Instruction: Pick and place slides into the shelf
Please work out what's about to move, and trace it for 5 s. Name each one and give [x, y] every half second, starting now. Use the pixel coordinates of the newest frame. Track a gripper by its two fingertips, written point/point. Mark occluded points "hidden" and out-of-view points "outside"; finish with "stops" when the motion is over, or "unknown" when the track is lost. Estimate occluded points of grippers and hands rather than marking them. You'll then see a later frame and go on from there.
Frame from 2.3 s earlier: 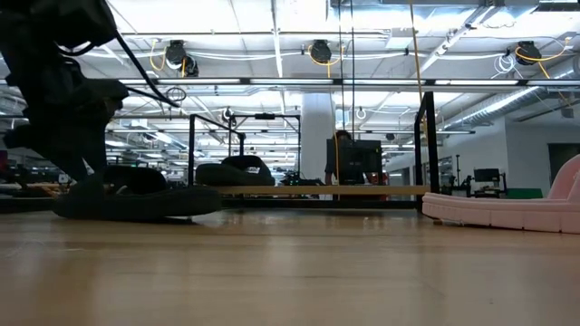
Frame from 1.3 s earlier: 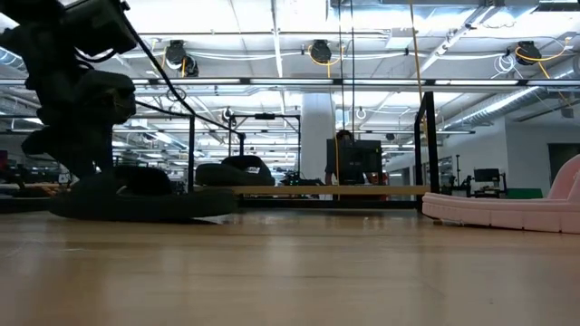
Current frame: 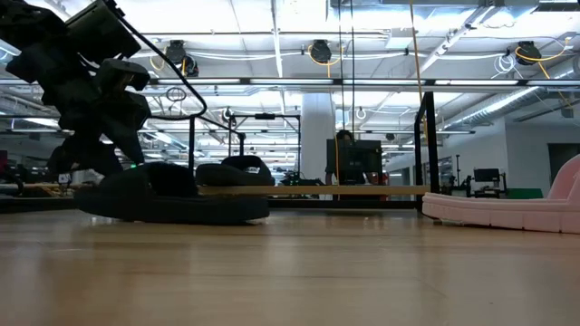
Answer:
black slide sandal: [170, 197] [180, 197] [188, 198] [195, 192] [199, 165] [216, 81] [225, 30] [224, 16] [217, 10] [235, 23] [268, 17]
robot's left gripper: [128, 181]/[141, 162] [133, 192]/[146, 170] [147, 174]/[148, 172] [157, 156]/[157, 156] [165, 117]/[165, 117] [173, 47]/[173, 47] outside [172, 3]/[172, 3] outside outside outside

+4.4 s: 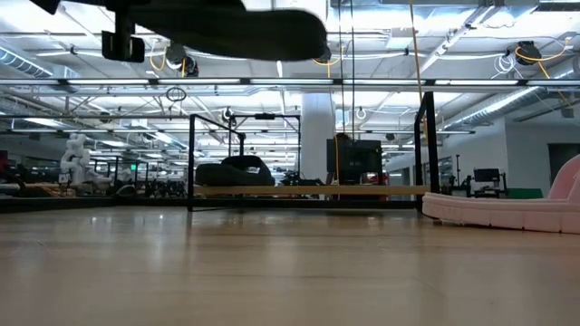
black slide sandal: [228, 24] [261, 19] [276, 16] [279, 14] [279, 14] [279, 16] [280, 14] [304, 38] [289, 38] [283, 41] [270, 39]
robot's left gripper: outside outside outside outside outside outside outside outside outside [231, 3]/outside outside
robot's right gripper: outside outside outside outside outside outside [277, 0]/outside [300, 21]/[300, 21] [293, 22]/[293, 22] [299, 31]/[299, 31] [282, 38]/[282, 38]

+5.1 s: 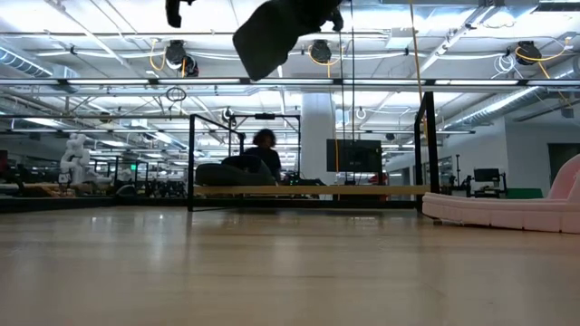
black slide sandal: [266, 39] [280, 59] [281, 62] [276, 59] [277, 59] [276, 62] [269, 65] [263, 64] [261, 65] [255, 65] [259, 68]
robot's left gripper: outside outside [268, 20]/[270, 18] [256, 33]/[258, 32] [252, 40]/[255, 38] [255, 37]/[258, 34] [262, 27]/[264, 24] [261, 42]/[266, 37] [257, 46]/[265, 39] [255, 47]/[263, 42] [257, 42]/[264, 39]
robot's right gripper: [281, 39]/[281, 39] [294, 57]/[294, 57] [293, 58]/[293, 58] [287, 57]/[287, 57] [287, 58]/[287, 58] [288, 60]/[288, 60] [280, 63]/[280, 63] stops

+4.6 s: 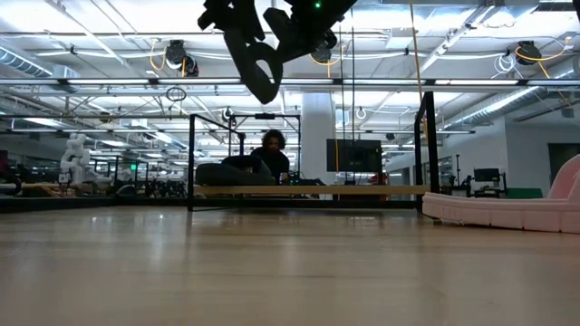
black slide sandal: [254, 65] [260, 69] [266, 73] [269, 76] [262, 73] stops
robot's left gripper: [255, 46]/[263, 41] [255, 41]/[263, 39] [258, 37]/[266, 34] [252, 32]/[260, 27] [245, 41]/[254, 37] [246, 40]/[254, 36] [250, 36]/[259, 32] [252, 35]/[260, 30] [251, 36]/[260, 31] [253, 41]/[261, 35] [249, 48]/[257, 42]

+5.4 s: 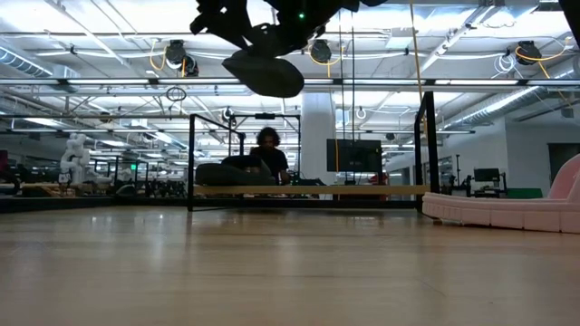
black slide sandal: [264, 72] [264, 71] [263, 73] [262, 76] [261, 79] [258, 76] [256, 72] [247, 66] [248, 65] [249, 63] [254, 54]
robot's left gripper: [248, 49]/[256, 43] [248, 50]/[256, 44] [255, 42]/[264, 34] [240, 47]/[250, 40] [222, 54]/[230, 47] [213, 64]/[221, 56] [209, 62]/[215, 53] [210, 59]/[216, 49] [206, 58]/[212, 47] [204, 60]/[210, 49] [208, 54]/[214, 42]
robot's right gripper: [269, 54]/[269, 54] [261, 53]/[261, 53] [257, 57]/[257, 57] [266, 63]/[266, 63] [264, 63]/[264, 63] [260, 58]/[260, 58] [255, 53]/[255, 53] [251, 47]/[251, 47] [251, 47]/[251, 47] [251, 43]/[251, 43] [253, 34]/[253, 34]

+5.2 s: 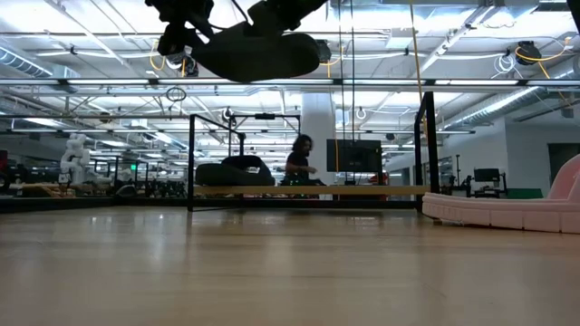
black slide sandal: [254, 54] [253, 52] [284, 61] [307, 49] [319, 7] [296, 10] [292, 12] [288, 14] hidden hidden hidden
robot's left gripper: [209, 54]/[214, 41] [209, 27]/[213, 13] [204, 21]/[208, 5] outside outside outside outside outside outside outside outside
robot's right gripper: [253, 34]/[253, 34] [252, 32]/[252, 32] [265, 34]/[265, 34] [304, 38]/[304, 38] outside outside [301, 7]/[301, 7] [302, 8]/[302, 8] outside outside outside

